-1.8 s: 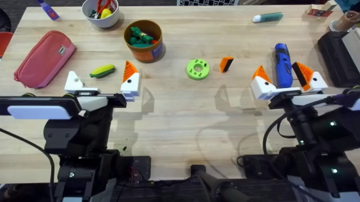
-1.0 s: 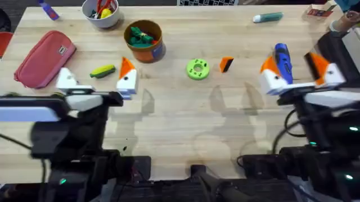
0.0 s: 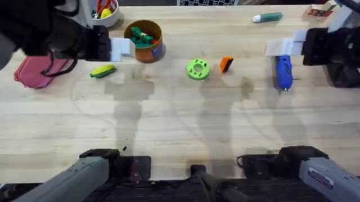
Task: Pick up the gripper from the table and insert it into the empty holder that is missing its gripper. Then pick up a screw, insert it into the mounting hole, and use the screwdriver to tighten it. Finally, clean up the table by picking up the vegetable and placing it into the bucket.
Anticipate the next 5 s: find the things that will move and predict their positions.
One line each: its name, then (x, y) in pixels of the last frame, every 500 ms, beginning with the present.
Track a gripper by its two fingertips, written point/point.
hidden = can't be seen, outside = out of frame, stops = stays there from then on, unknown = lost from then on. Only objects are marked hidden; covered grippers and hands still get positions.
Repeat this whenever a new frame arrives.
robot's left gripper: (94, 55)/(126, 55) (97, 58)/(128, 61) (63, 46)/(96, 59) (75, 41)/(97, 65) (102, 63)/(111, 82) (109, 66)/(113, 83) (109, 66)/(113, 84) (111, 75)/(111, 75) (111, 75)/(111, 75) (106, 62)/(111, 80) (112, 72)/(114, 89)

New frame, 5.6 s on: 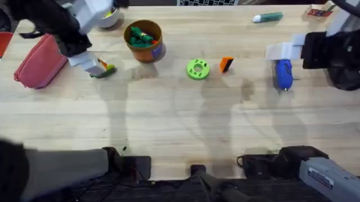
robot's left gripper: (89, 35)/(104, 61) (76, 34)/(107, 59) (78, 53)/(118, 58) (94, 60)/(131, 63) (93, 62)/(130, 65) (85, 91)/(124, 95) (66, 34)/(114, 35) (87, 36)/(126, 34) (116, 54)/(148, 63) (144, 67)/(169, 87) (166, 87)/(182, 115)

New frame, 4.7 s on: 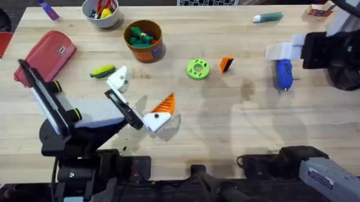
robot's left gripper: (154, 73)/(176, 97) (170, 91)/(184, 122) (167, 88)/(183, 116) (165, 86)/(182, 113) stops
robot's right gripper: (270, 54)/(303, 53) (270, 54)/(303, 53) (270, 54)/(303, 53) (270, 54)/(303, 53) (270, 54)/(303, 53) (270, 54)/(303, 53) (270, 54)/(303, 52) (269, 55)/(301, 54) (238, 55)/(265, 52) (221, 64)/(244, 60) (221, 62)/(239, 59)

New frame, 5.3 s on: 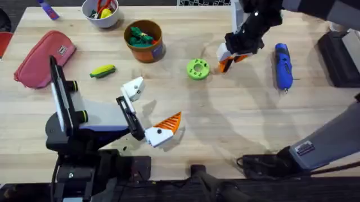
orange gripper finger with black pad: (226, 64) (224, 52) (222, 40) (205, 49) (188, 60) (170, 75) (153, 91) (150, 92) (149, 90) (147, 88) (143, 87)
robot's right gripper: (226, 62)/(232, 61) (227, 61)/(227, 61) (227, 34)/(227, 34) (209, 42)/(209, 42) (195, 64)/(195, 64) (173, 84)/(173, 84) (163, 86)/(163, 86) (160, 87)/(160, 87) (158, 85)/(158, 85) (153, 81)/(153, 81) (149, 84)/(149, 84)

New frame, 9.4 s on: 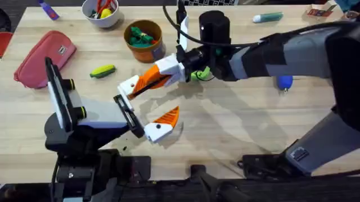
robot's right gripper: (146, 81)/(146, 81) (147, 82)/(147, 82) (147, 82)/(147, 82) (142, 74)/(151, 86) (159, 60)/(170, 75) (205, 44)/(232, 47) (209, 53)/(230, 47) (203, 63)/(219, 58) (200, 64)/(211, 60) (201, 66)/(209, 64) (204, 65)/(206, 65)

